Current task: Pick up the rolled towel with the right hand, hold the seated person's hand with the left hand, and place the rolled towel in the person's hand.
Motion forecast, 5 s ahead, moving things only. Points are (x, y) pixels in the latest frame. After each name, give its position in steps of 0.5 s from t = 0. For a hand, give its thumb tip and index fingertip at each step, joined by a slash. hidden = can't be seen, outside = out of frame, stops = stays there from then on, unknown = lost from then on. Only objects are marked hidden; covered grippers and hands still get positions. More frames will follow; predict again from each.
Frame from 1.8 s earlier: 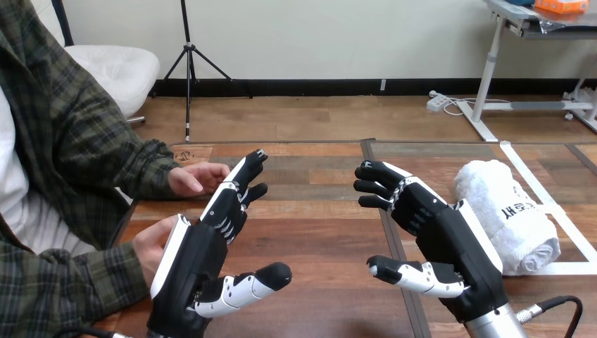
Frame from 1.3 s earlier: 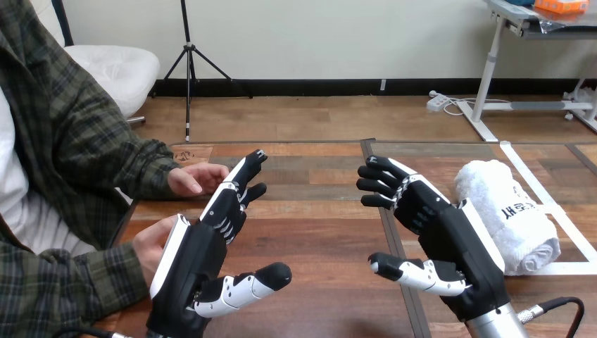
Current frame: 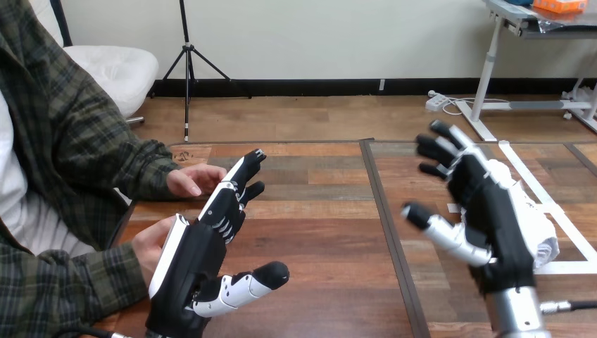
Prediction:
left robot hand: (285, 272)/(263, 152) (284, 271)/(262, 152) (284, 271)/(263, 151) (283, 270)/(262, 151) (281, 269)/(261, 151) (282, 268)/(261, 150) (286, 267)/(263, 149) (290, 266)/(265, 147) (293, 265)/(269, 145) (295, 263)/(274, 142) (295, 263)/(276, 134)
right robot hand: (406, 209)/(432, 125) (414, 174)/(455, 101) (421, 148)/(485, 85) (434, 135)/(512, 78) (447, 126)/(528, 78) (457, 127)/(539, 88) (461, 143)/(540, 113) (466, 158)/(542, 137) (467, 173)/(540, 159) (464, 187)/(534, 174) (458, 195)/(527, 183)
human hand on the right: (199, 193)/(228, 185) (198, 192)/(228, 185) (197, 193)/(228, 185) (197, 194)/(227, 186) (197, 195)/(227, 188) (196, 195)/(226, 189) (196, 196)/(225, 191) (195, 197)/(224, 193) stops

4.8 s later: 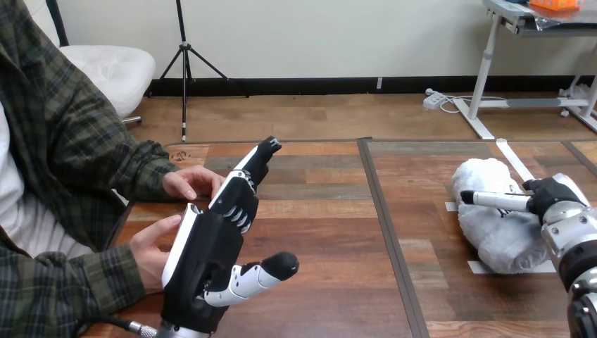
rolled white towel: (505, 217) (503, 216) (500, 216) (499, 216) (494, 217) (485, 219) (481, 223) (473, 221) (462, 216) (451, 207) (439, 188)
left robot hand: (296, 261)/(277, 140) (292, 272)/(275, 127) (285, 290)/(272, 115) (260, 299)/(253, 114) (260, 309)/(250, 114) (252, 308)/(246, 109) (254, 310)/(243, 107) (257, 309)/(245, 107) (258, 309)/(249, 110) (261, 308)/(253, 114) (267, 300)/(254, 117)
right robot hand: (463, 196)/(530, 184) (454, 195)/(524, 181) (450, 198)/(519, 179) (447, 203)/(513, 181) (443, 218)/(504, 179) (444, 229)/(493, 181) (443, 228)/(489, 182) (437, 222)/(484, 183) (427, 212)/(478, 182) (419, 198)/(470, 178) (412, 178)/(459, 163)

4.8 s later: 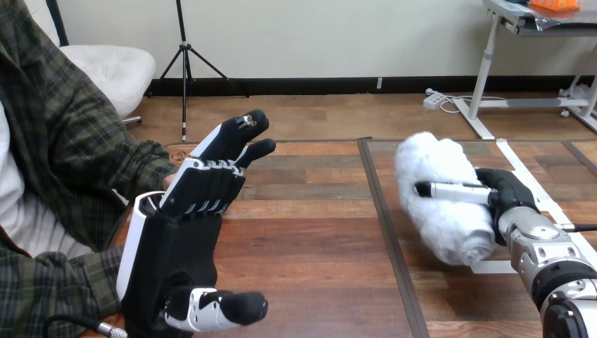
rolled white towel: (445, 199) (430, 172) (412, 132) (394, 137) (383, 145) (380, 156) (380, 159) (384, 161) (396, 164) (414, 159) (433, 152)
left robot hand: (264, 305)/(254, 119) (272, 293)/(256, 115) (297, 301)/(273, 130) (287, 298)/(261, 147) (268, 296)/(243, 160) (237, 294)/(215, 169) (205, 294)/(189, 178) (181, 295)/(171, 187) (167, 297)/(162, 196) (156, 299)/(153, 204) (148, 303)/(145, 214)
right robot hand: (416, 188)/(465, 173) (406, 164)/(450, 149) (391, 129)/(436, 107) (375, 138)/(422, 109) (365, 149)/(412, 112) (363, 162)/(409, 116) (362, 168)/(409, 114) (366, 175)/(415, 112) (377, 183)/(429, 110) (397, 181)/(454, 105) (417, 179)/(479, 101)

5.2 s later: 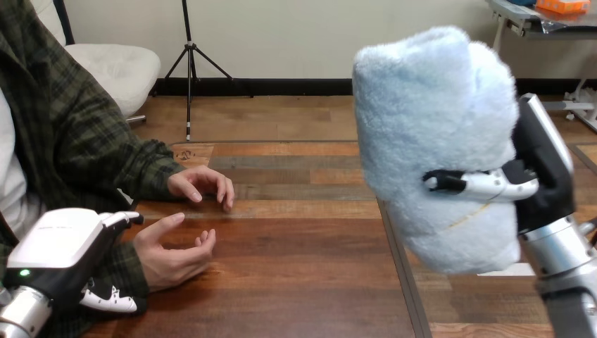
rolled white towel: (440, 149) (457, 139) (466, 135) (476, 132) (485, 128) (486, 127) (488, 127) (486, 127) (469, 131) (435, 131) (393, 140)
left robot hand: (145, 305)/(143, 218) (144, 300)/(138, 215) (139, 295)/(135, 217) (134, 291)/(132, 218) (130, 287)/(129, 220) (130, 284)/(126, 216) (130, 281)/(124, 211) (132, 277)/(122, 205) (136, 266)/(121, 194) (143, 260)/(123, 185) (154, 259)/(132, 184)
right robot hand: (424, 180)/(489, 100) (443, 186)/(514, 89) (450, 187)/(525, 87) (457, 188)/(536, 86) (464, 189)/(547, 84) (464, 188)/(548, 84) (464, 188)/(549, 83) (463, 187)/(547, 83) (451, 185)/(528, 81) (424, 177)/(490, 78) (383, 179)/(442, 80)
human hand on the left: (183, 217)/(213, 231) (184, 216)/(214, 230) (183, 209)/(213, 221) (183, 202)/(212, 212) (183, 195)/(211, 204) (178, 189)/(207, 197) (174, 183)/(203, 190) (169, 176)/(200, 181) (165, 162)/(200, 168) (164, 149)/(203, 155) (175, 147)/(217, 159)

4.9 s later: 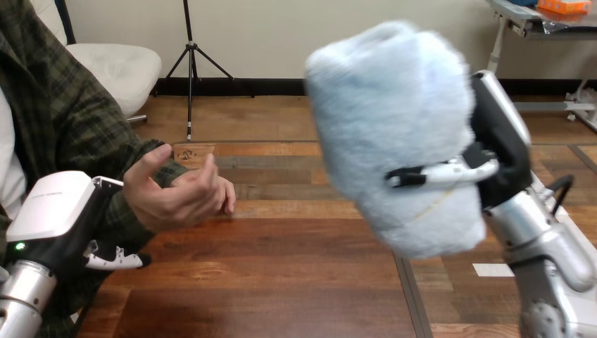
rolled white towel: (397, 138) (375, 146) (354, 154) (336, 159) (329, 164) (329, 169) (332, 172) (326, 172) (323, 172) (319, 173) (314, 172)
left robot hand: (150, 260)/(128, 184) (170, 258)/(148, 183) (189, 257)/(168, 181) (213, 252)/(191, 174) (234, 251)/(211, 173) (247, 252)/(221, 173) (255, 258)/(229, 176) (258, 255)/(230, 173) (258, 254)/(229, 171) (257, 254)/(228, 170) (256, 252)/(226, 166)
right robot hand: (387, 178)/(448, 79) (366, 181)/(418, 83) (345, 184)/(388, 87) (326, 185)/(365, 92) (319, 190)/(353, 98) (320, 194)/(351, 104) (323, 198)/(353, 108) (319, 199)/(347, 107) (316, 198)/(343, 109) (313, 197)/(338, 111) (310, 193)/(332, 110)
human hand on the left: (170, 148)/(211, 155) (194, 147)/(243, 177) (218, 146)/(276, 199) (243, 131)/(300, 201) (252, 128)/(334, 173) (260, 131)/(340, 139) (264, 133)/(340, 132) (259, 131)/(331, 132) (255, 132)/(326, 132) (250, 133)/(322, 132) (243, 133)/(315, 131)

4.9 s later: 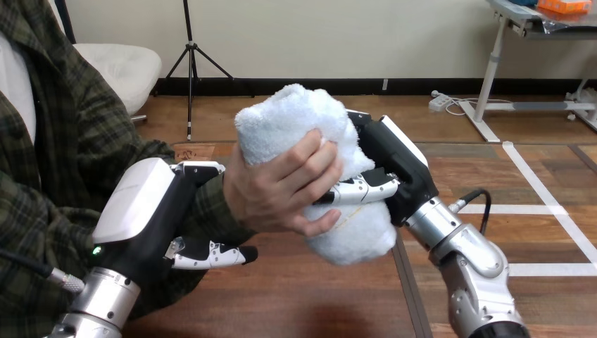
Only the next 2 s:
rolled white towel: (316, 174) (303, 164) (288, 157) (277, 168) (272, 180)
left robot hand: (257, 253)/(228, 169) (252, 247)/(220, 156) (249, 237)/(210, 139) (242, 226)/(197, 124) (239, 221)/(188, 120)
right robot hand: (311, 196)/(335, 112) (306, 183)/(320, 103) (313, 163)/(306, 86) (338, 150)/(318, 75) (353, 153)/(332, 78)
human hand on the left: (246, 134)/(318, 133) (230, 130)/(302, 123) (214, 126)/(286, 115) (206, 139)/(282, 131) (209, 155)/(286, 155)

